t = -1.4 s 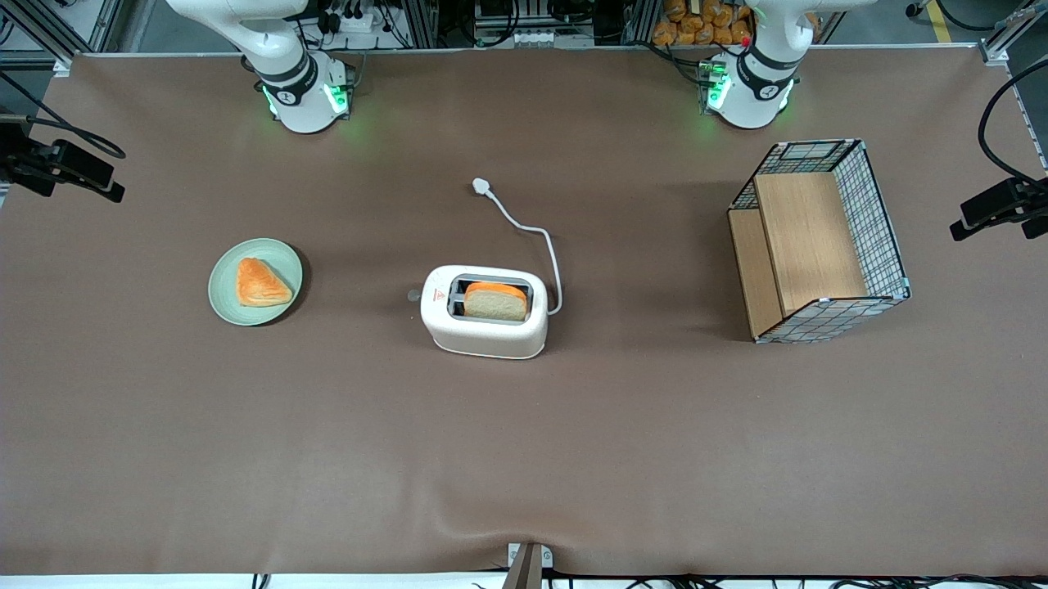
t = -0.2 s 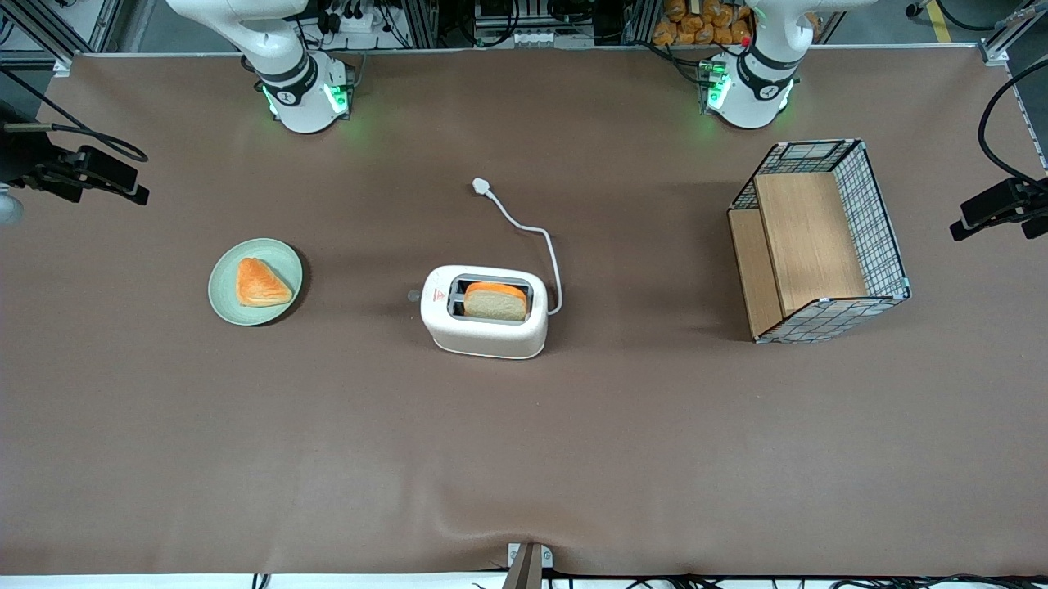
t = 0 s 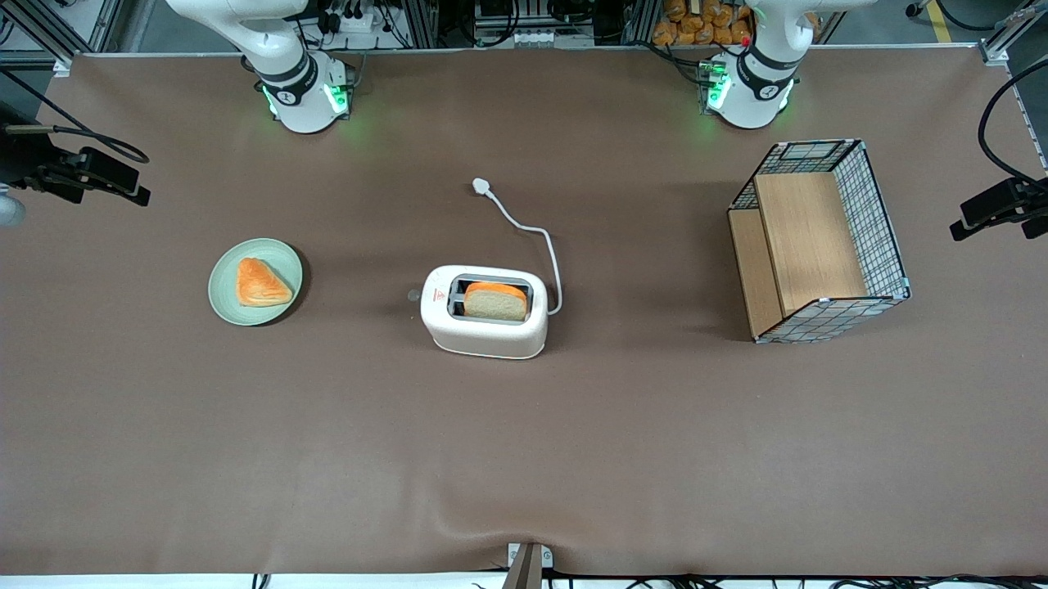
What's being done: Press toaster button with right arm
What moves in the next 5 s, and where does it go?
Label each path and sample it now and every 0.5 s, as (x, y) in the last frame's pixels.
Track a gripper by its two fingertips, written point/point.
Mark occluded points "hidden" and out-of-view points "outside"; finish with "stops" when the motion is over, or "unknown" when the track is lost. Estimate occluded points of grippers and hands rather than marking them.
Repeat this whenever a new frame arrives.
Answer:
gripper: (85, 198)/(146, 199) (83, 197)/(144, 199) (83, 197)/(144, 199) (81, 198)/(142, 200) (153, 219)/(208, 215) (252, 265)/(302, 260) (335, 286)/(349, 285) (379, 294)/(380, 294) (398, 289)/(398, 289) (410, 291)/(410, 291) (418, 296)/(419, 296)

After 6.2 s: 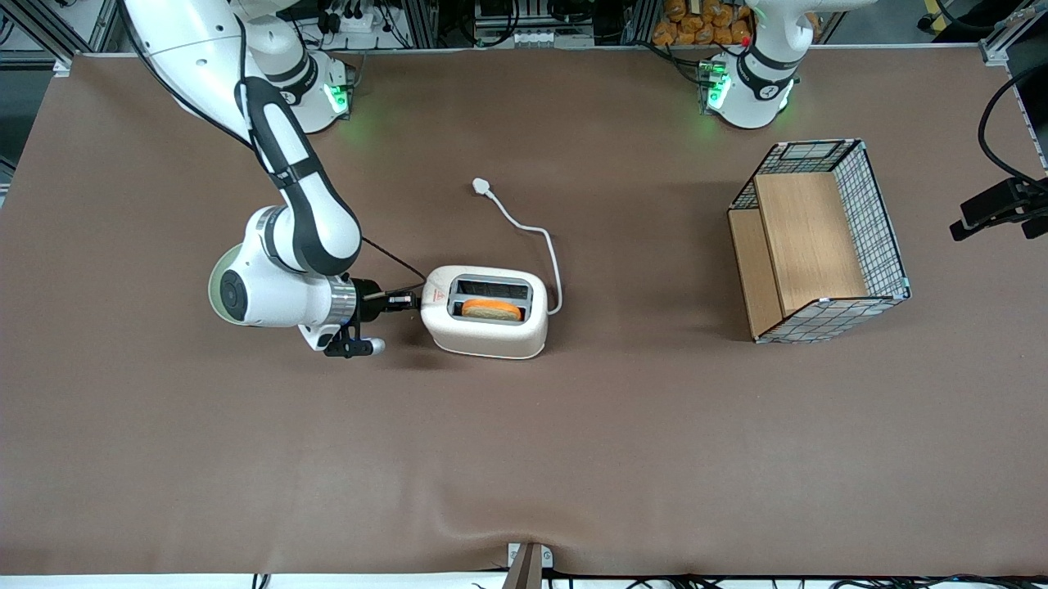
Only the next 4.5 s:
gripper: (422, 303)/(422, 303) (417, 310)/(417, 310) (364, 323)/(380, 320) (245, 321)/(290, 313) (141, 295)/(195, 290) (74, 267)/(134, 268) (60, 259)/(122, 260) (54, 233)/(119, 233) (61, 217)/(125, 218) (53, 216)/(117, 217)

